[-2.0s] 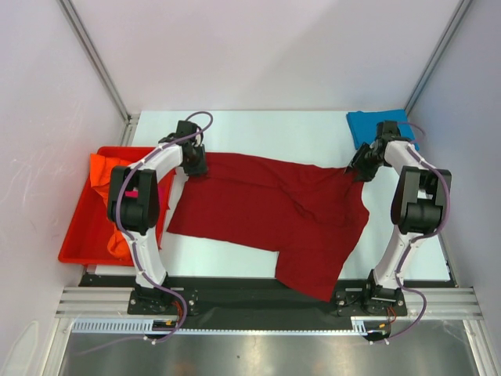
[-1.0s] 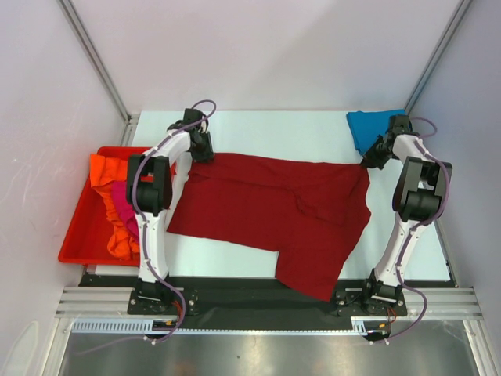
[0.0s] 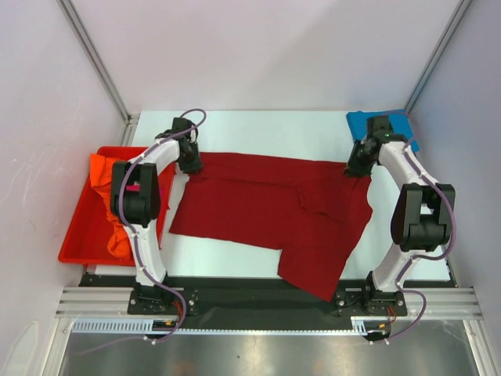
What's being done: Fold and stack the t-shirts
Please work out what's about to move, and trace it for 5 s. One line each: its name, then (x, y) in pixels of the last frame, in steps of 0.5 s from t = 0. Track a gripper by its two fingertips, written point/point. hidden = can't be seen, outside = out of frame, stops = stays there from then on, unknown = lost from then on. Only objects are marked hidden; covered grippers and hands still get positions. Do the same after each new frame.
robot's left gripper: (195, 173)/(200, 172) (191, 175)/(195, 174) (188, 179)/(200, 177) (193, 205)/(204, 204) (189, 216)/(200, 214) (188, 217)/(199, 216) (188, 217)/(199, 215) (189, 214)/(200, 212) (181, 223)/(190, 219) (169, 229)/(177, 223) (169, 233)/(177, 225)
robot's right gripper: (345, 174)/(348, 176) (352, 195)/(355, 196) (335, 197)/(350, 201) (324, 289)/(334, 289) (322, 300)/(329, 300) (323, 298)/(329, 298) (325, 295)/(332, 296) (326, 296)/(331, 297) (327, 294)/(327, 294) (322, 288)/(322, 288) (322, 287)/(322, 287)

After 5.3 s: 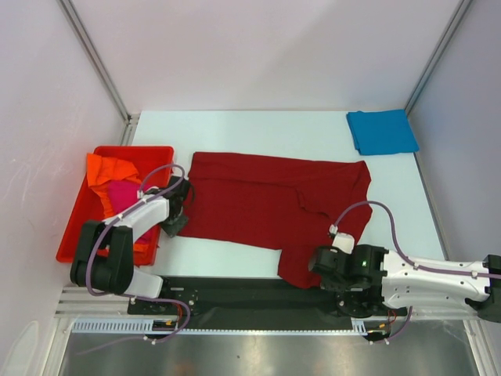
dark red t-shirt: (282, 210) (280, 203) (279, 196) (279, 193) stops
robot's left gripper: (172, 235)/(176, 231) (171, 228)/(171, 228) (171, 214)/(171, 214) (174, 195)/(174, 195) (179, 186)/(179, 186) (184, 181)/(184, 181) (186, 177)/(186, 177) (187, 177)/(187, 177) (188, 175)/(188, 175) (177, 170)/(194, 168) (186, 189)/(202, 186)
robot's right gripper: (323, 286)/(323, 286) (340, 246)/(340, 246) (360, 218)/(360, 218) (361, 208)/(361, 208) (360, 198)/(360, 198) (357, 195)/(357, 195) (356, 190)/(356, 190) (359, 186)/(359, 186) (357, 187)/(357, 187) (355, 175)/(359, 176) (354, 182)/(368, 189)

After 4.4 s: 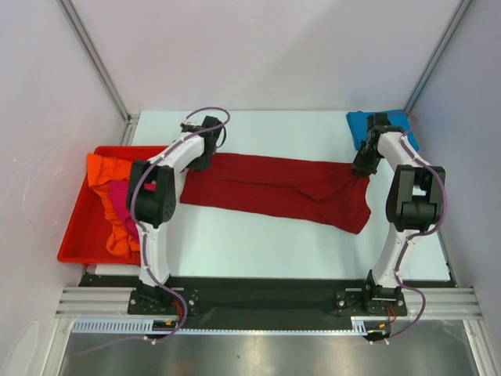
robot's left gripper: (178, 172)/(195, 170) (184, 186)/(200, 183) (197, 200)/(212, 197) (195, 205)/(208, 202) (194, 204)/(207, 202) (194, 204)/(207, 201) (194, 204)/(207, 201) (194, 203)/(207, 201) (193, 202)/(206, 200) (197, 193)/(211, 190) (197, 196)/(211, 193)
robot's right gripper: (355, 176)/(358, 177) (354, 179)/(368, 186) (349, 214)/(360, 220) (351, 217)/(353, 218) (357, 206)/(357, 206) (357, 203)/(369, 209) (365, 210)/(374, 216) (368, 219)/(371, 221) (361, 193)/(377, 200) (309, 194)/(322, 194) (314, 198)/(322, 197)

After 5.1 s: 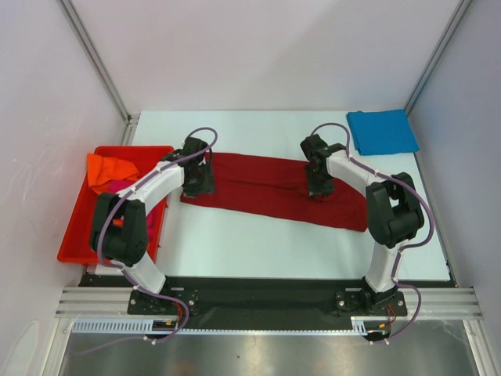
robot's right gripper: (316, 198)/(322, 197) (316, 176)/(316, 176) (307, 169)/(319, 167) (345, 178)/(355, 181) (344, 177)/(352, 179) (347, 176)/(354, 177) (350, 176)/(352, 177) (351, 163)/(351, 163) (346, 163)/(354, 164) (303, 162)/(309, 162) (304, 170)/(310, 170)

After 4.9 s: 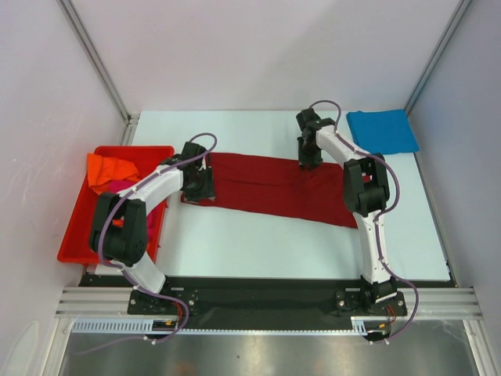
robot's left gripper: (199, 201)/(212, 199) (199, 201)/(212, 199) (198, 202)/(212, 200) (197, 202)/(211, 200) (224, 170)/(241, 172) (216, 160)/(232, 163) (206, 169)/(230, 172) (207, 177)/(230, 184) (228, 172)/(246, 189) (238, 167)/(252, 186) (234, 174)/(248, 191)
robot's right gripper: (304, 169)/(310, 170) (305, 171)/(305, 171) (304, 166)/(304, 166) (296, 159)/(304, 159) (341, 154)/(358, 160) (360, 175)/(373, 187) (348, 171)/(365, 190) (328, 182)/(348, 198) (320, 183)/(336, 202) stops

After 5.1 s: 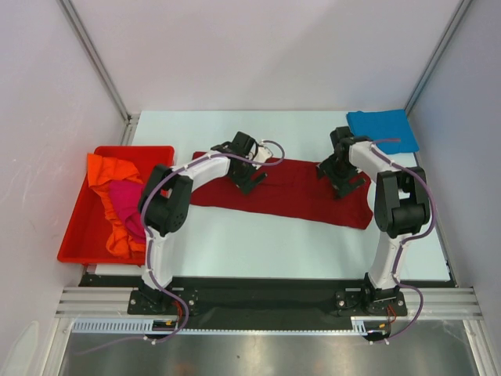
dark red t-shirt: (280, 190) (280, 190) (278, 188) (272, 186) (266, 191) (264, 197) (270, 201) (270, 201) (270, 200) (270, 199) (267, 193)
robot's left gripper: (234, 175)/(249, 192) (235, 180)/(250, 194) (233, 185)/(250, 197) (229, 194)/(248, 203) (231, 207)/(251, 211) (256, 233)/(276, 230) (262, 223)/(283, 221) (243, 203)/(264, 211) (232, 230)/(252, 240) (226, 221)/(248, 229) (221, 225)/(244, 232)
robot's right gripper: (321, 180)/(335, 198) (317, 182)/(332, 198) (310, 181)/(328, 194) (297, 174)/(318, 183) (286, 166)/(309, 169) (277, 155)/(298, 157) (273, 150)/(294, 152) (280, 142)/(303, 144) (276, 157)/(298, 159) (275, 163)/(296, 163) (267, 154)/(287, 152)

